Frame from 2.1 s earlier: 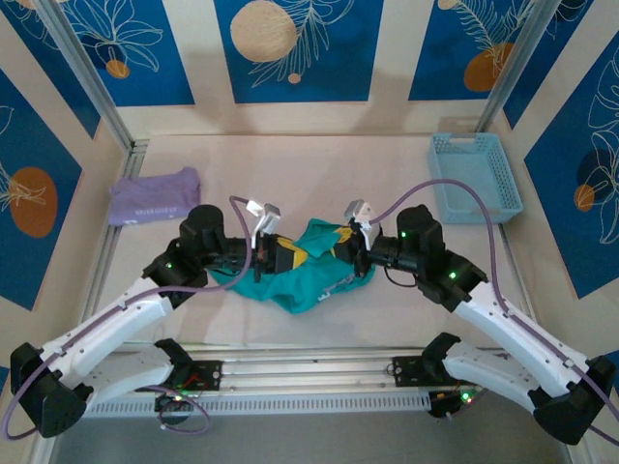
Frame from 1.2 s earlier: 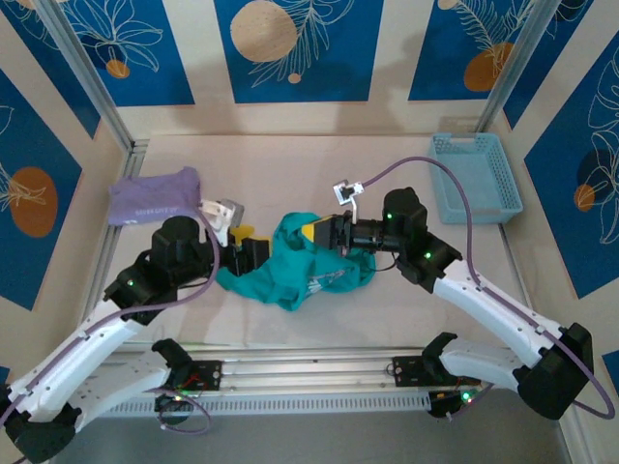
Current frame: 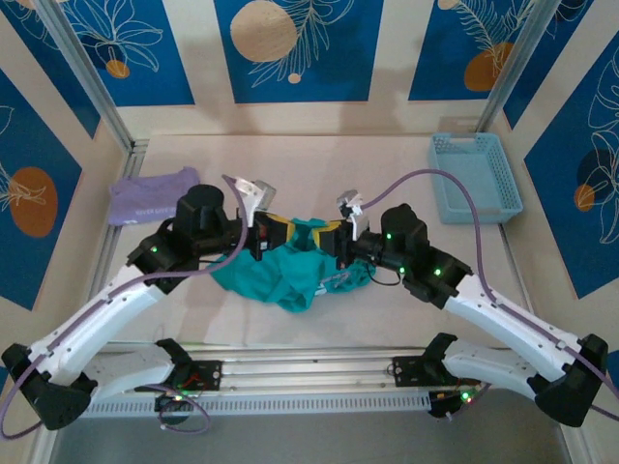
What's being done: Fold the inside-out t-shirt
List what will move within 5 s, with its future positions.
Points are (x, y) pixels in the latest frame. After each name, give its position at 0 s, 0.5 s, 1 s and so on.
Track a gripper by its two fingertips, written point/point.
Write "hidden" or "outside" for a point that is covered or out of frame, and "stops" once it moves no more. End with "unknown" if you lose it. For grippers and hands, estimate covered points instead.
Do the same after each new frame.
robot's left gripper: (293, 225)/(293, 225) (292, 233)/(292, 233) (281, 228)/(281, 228) (285, 234)/(285, 234) (288, 228)/(288, 228) (284, 230)/(284, 230) (277, 231)/(278, 232) (280, 237)/(280, 237) (285, 241)/(285, 241) (286, 242)/(286, 242) (274, 243)/(275, 243)
robot's right gripper: (315, 231)/(315, 230) (322, 221)/(325, 219) (325, 224)/(326, 224) (317, 229)/(322, 225) (317, 258)/(334, 253) (328, 240)/(328, 239) (320, 241)/(320, 241) (319, 259)/(326, 250) (315, 256)/(328, 242) (297, 270)/(302, 264) (295, 257)/(295, 257)

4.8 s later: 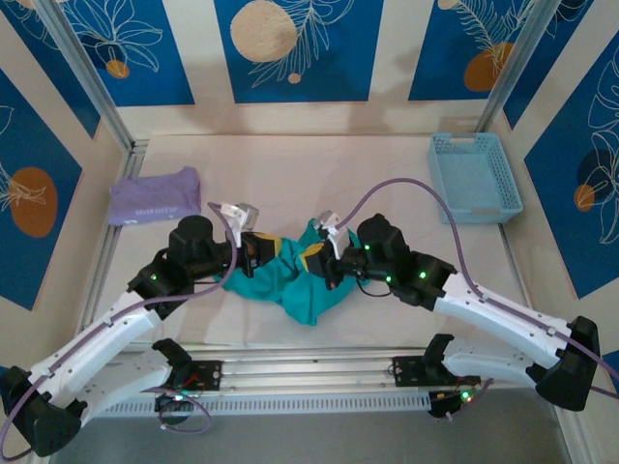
robot's left gripper: (280, 241)/(280, 241) (263, 250)/(272, 254) (266, 259)/(270, 260) (261, 256)/(261, 256) (251, 259)/(251, 259) (244, 256)/(244, 256) (243, 258)/(254, 264) (259, 252)/(274, 267) (286, 251)/(299, 273) (284, 248)/(295, 275) (310, 271)/(310, 271)
robot's right gripper: (301, 256)/(301, 256) (288, 255)/(288, 254) (286, 255)/(287, 254) (302, 252)/(302, 251) (313, 244)/(313, 244) (299, 257)/(299, 257) (294, 257)/(294, 257) (298, 261)/(298, 260) (305, 270)/(305, 270) (312, 273)/(312, 272) (317, 267)/(317, 267)

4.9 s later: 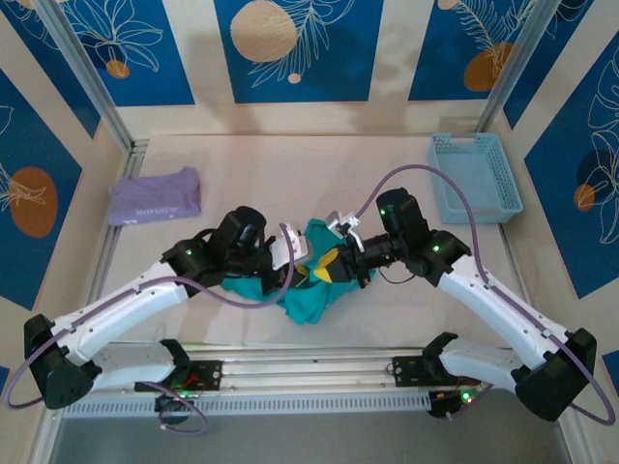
robot's left gripper: (308, 271)/(309, 274) (310, 255)/(310, 255) (308, 248)/(308, 249) (300, 247)/(300, 247) (298, 249)/(298, 250) (289, 254)/(294, 256) (268, 260)/(284, 273) (277, 271)/(287, 284) (282, 273)/(282, 273) (264, 266)/(264, 266) (253, 267)/(253, 267)
robot's right gripper: (316, 271)/(316, 271) (314, 234)/(322, 227) (320, 268)/(329, 263) (319, 258)/(319, 257) (309, 259)/(310, 258) (309, 254)/(309, 254) (309, 249)/(309, 248) (311, 247)/(311, 247) (314, 246)/(314, 245) (332, 251)/(344, 247) (312, 280)/(321, 276)

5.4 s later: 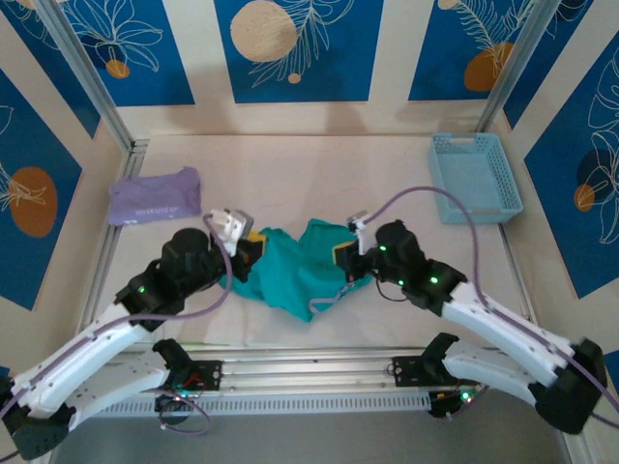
teal t-shirt: (298, 270) (304, 263) (312, 274) (312, 273) (312, 271) (313, 272) (311, 264) (304, 244) (295, 226) (287, 229) (292, 262)
robot's left gripper: (263, 237)/(263, 237) (298, 252)/(298, 252) (277, 290)/(277, 290) (279, 287)/(279, 287) (278, 287)/(278, 287) (283, 285)/(283, 285) (255, 272)/(255, 272) (248, 268)/(248, 268) (196, 167)/(196, 167) (185, 190)/(185, 190) (200, 244)/(200, 244)
robot's right gripper: (334, 250)/(334, 250) (378, 234)/(386, 233) (329, 264)/(344, 259) (306, 278)/(316, 272) (319, 255)/(320, 255) (330, 247)/(330, 246) (349, 247)/(364, 245) (369, 243)/(369, 243) (431, 148)/(431, 148) (385, 224)/(386, 224) (355, 285)/(369, 285)

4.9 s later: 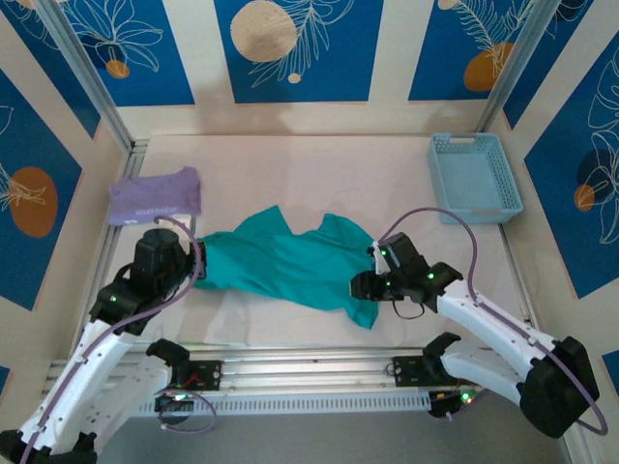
teal t-shirt: (292, 262) (292, 262) (288, 256) (273, 239) (272, 262) stops
robot's left gripper: (199, 244)/(199, 244) (203, 244)/(203, 244) (201, 238)/(201, 238) (148, 176)/(148, 176) (173, 221)/(173, 221) (178, 223)/(178, 223) stops
robot's right gripper: (353, 288)/(366, 288) (357, 290)/(371, 291) (362, 269)/(363, 269) (374, 220)/(374, 219) (338, 293)/(350, 291) (335, 300)/(346, 300) (331, 304)/(340, 305) (330, 306)/(335, 307) (330, 309)/(335, 309) (328, 305)/(333, 305) (330, 303)/(336, 303)

